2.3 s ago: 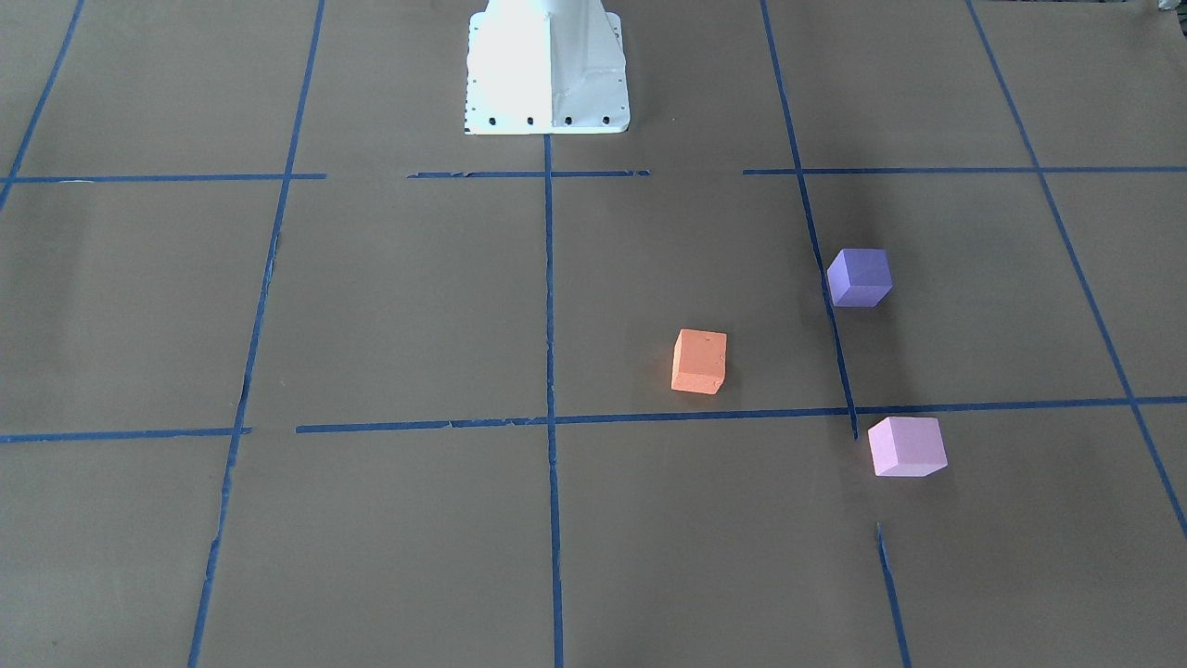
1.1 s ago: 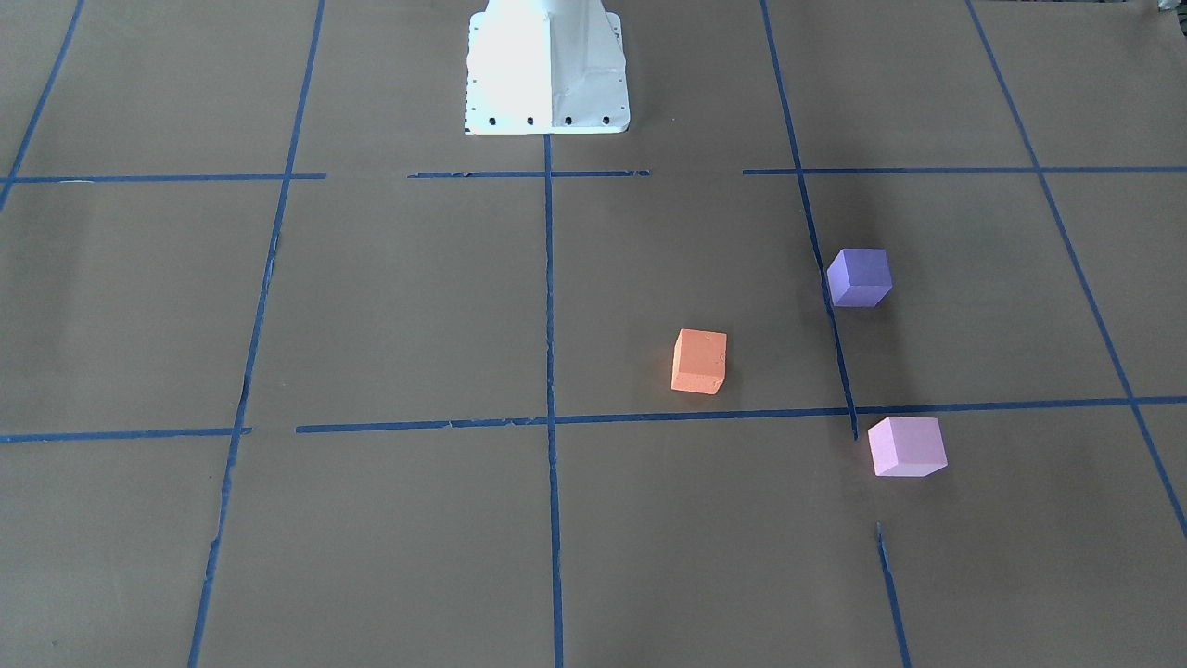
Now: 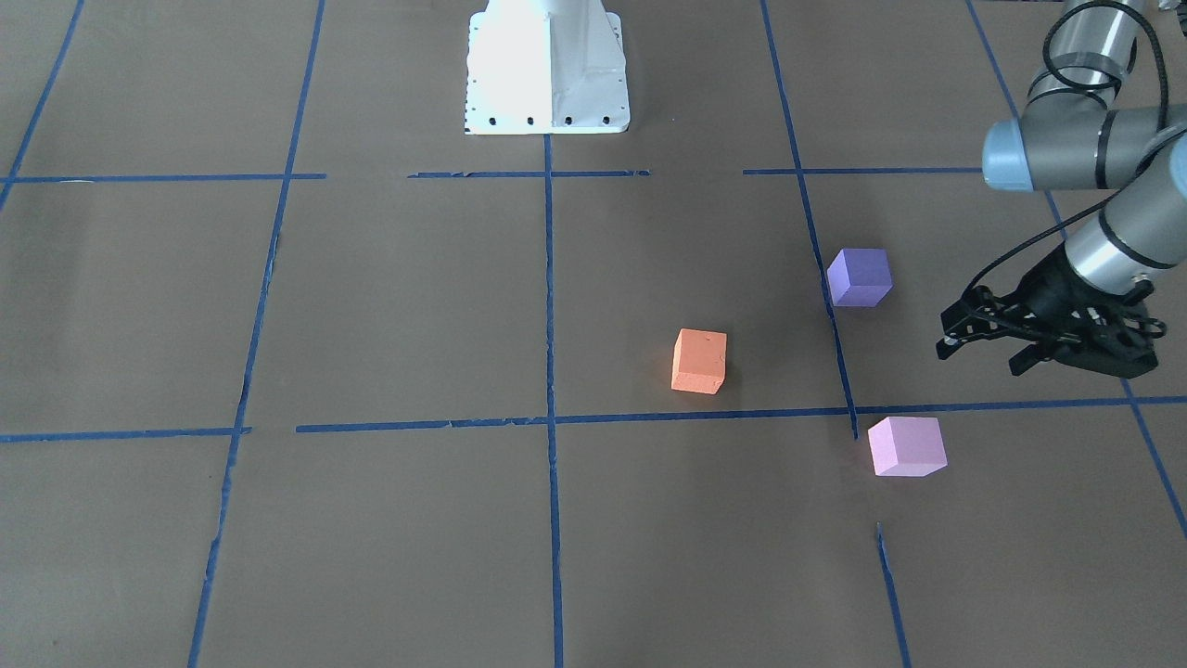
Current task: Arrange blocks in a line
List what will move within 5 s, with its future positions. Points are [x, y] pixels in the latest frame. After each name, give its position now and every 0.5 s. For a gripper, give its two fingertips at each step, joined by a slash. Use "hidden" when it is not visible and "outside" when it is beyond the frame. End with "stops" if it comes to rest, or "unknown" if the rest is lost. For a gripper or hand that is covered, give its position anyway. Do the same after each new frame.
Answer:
orange block: [699, 362] [699, 362] [699, 362] [699, 362] [699, 362] [699, 362] [699, 362] [742, 357] [797, 351] [852, 344] [886, 334]
robot's left gripper: [1007, 370]/[940, 354] [818, 364]/[754, 350] [742, 354]/[678, 340] [738, 358]/[673, 347] [736, 365]/[670, 353] [729, 372]/[664, 361] [727, 376]/[664, 367] [712, 377]/[669, 370] [731, 352]/[690, 343] [848, 353]/[805, 344] [912, 343]/[872, 339]

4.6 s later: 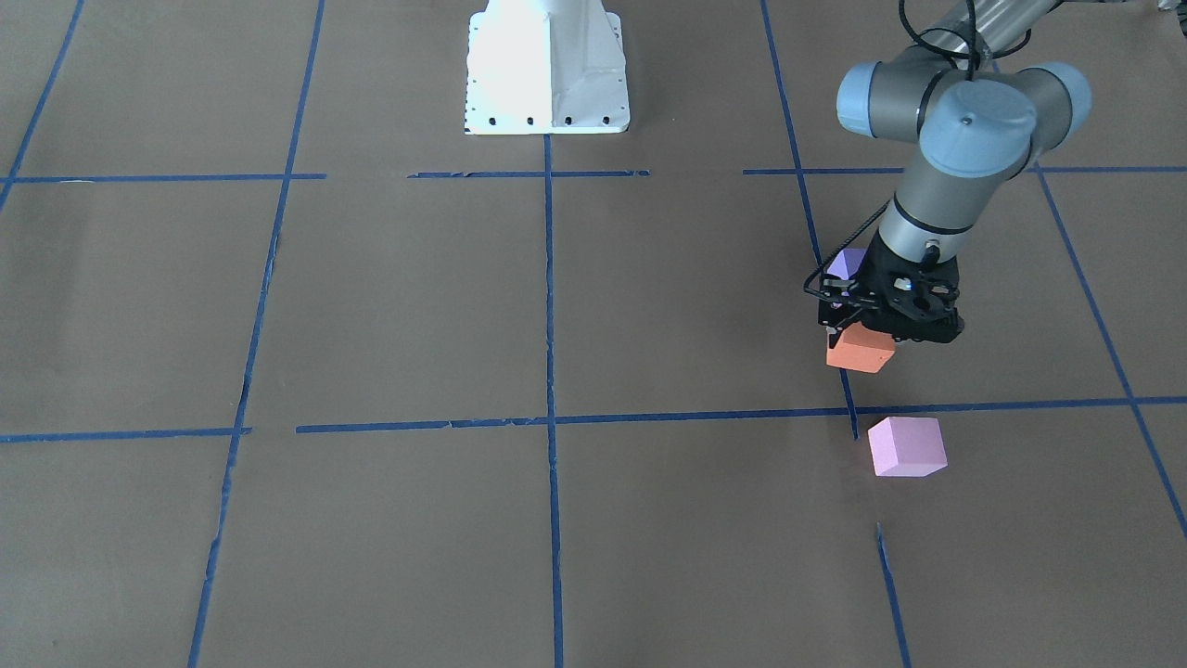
orange block: [862, 343] [892, 331] [897, 343] [889, 358] stops
robot's left gripper: [871, 353]/[829, 345] [910, 341]/[870, 338] [908, 355]/[871, 353] [900, 370]/[863, 368] [900, 378]/[863, 377] [903, 379]/[867, 378] [911, 379]/[862, 378] [929, 375]/[866, 372] [993, 366]/[925, 363] [1117, 373]/[1039, 361] outside

